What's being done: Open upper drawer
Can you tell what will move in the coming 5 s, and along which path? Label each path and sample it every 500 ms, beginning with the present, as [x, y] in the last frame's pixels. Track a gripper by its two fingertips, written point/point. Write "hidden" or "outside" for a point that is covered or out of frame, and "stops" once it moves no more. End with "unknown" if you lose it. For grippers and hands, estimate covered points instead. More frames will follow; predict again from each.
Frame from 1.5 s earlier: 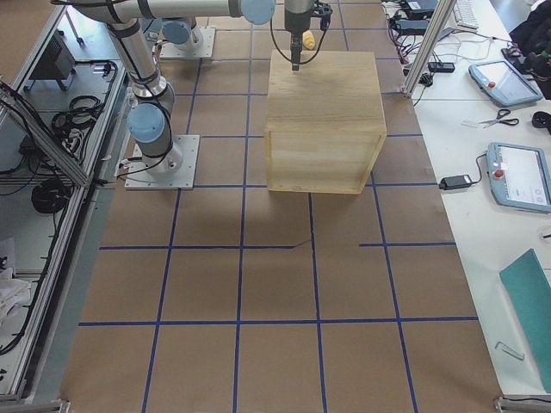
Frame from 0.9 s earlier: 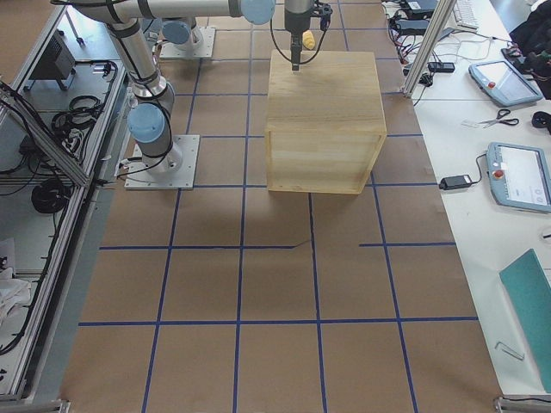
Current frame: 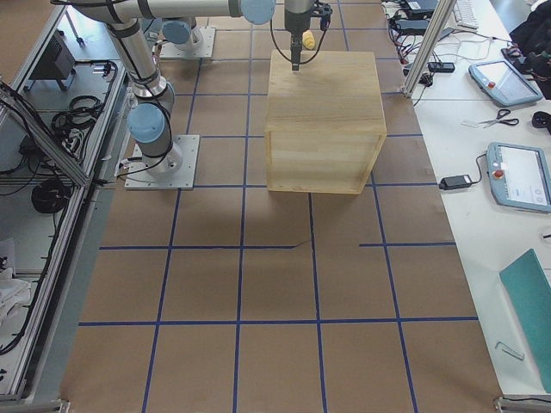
right gripper: outside outside outside outside [314, 25]/[326, 25] [315, 36]/[327, 36] [316, 46]/[328, 46] [315, 52]/[326, 52] [313, 56]/[324, 56] [312, 59]/[323, 59] [312, 60]/[323, 60]

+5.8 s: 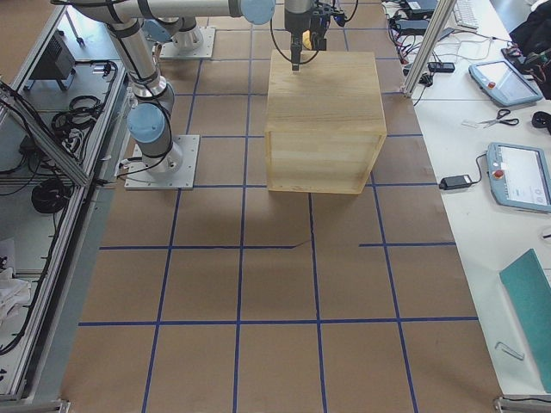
wooden upper drawer: hidden hidden hidden [323, 65] [323, 61] [323, 57] [323, 54] [322, 52] [321, 49] stops
right gripper: [313, 61]/[324, 61] [314, 57]/[325, 57] [315, 54]/[326, 54] [317, 50]/[327, 50] [318, 46]/[329, 46] [319, 42]/[330, 42] [320, 39]/[330, 39] [319, 37]/[330, 37] [319, 35]/[329, 35] [318, 31]/[329, 31] [317, 26]/[328, 26]

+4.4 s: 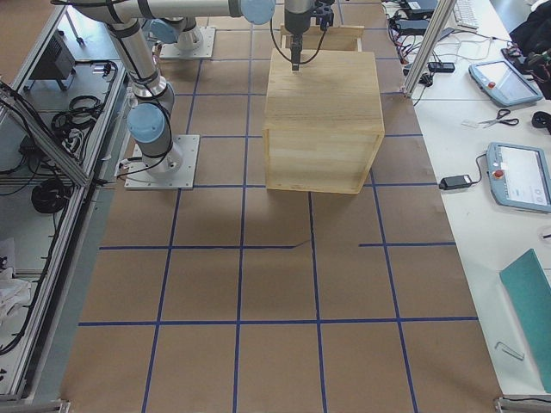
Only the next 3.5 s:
right gripper: [319, 32]/[329, 32] [318, 27]/[328, 27] [317, 22]/[327, 22] [316, 19]/[326, 19] outside outside outside outside

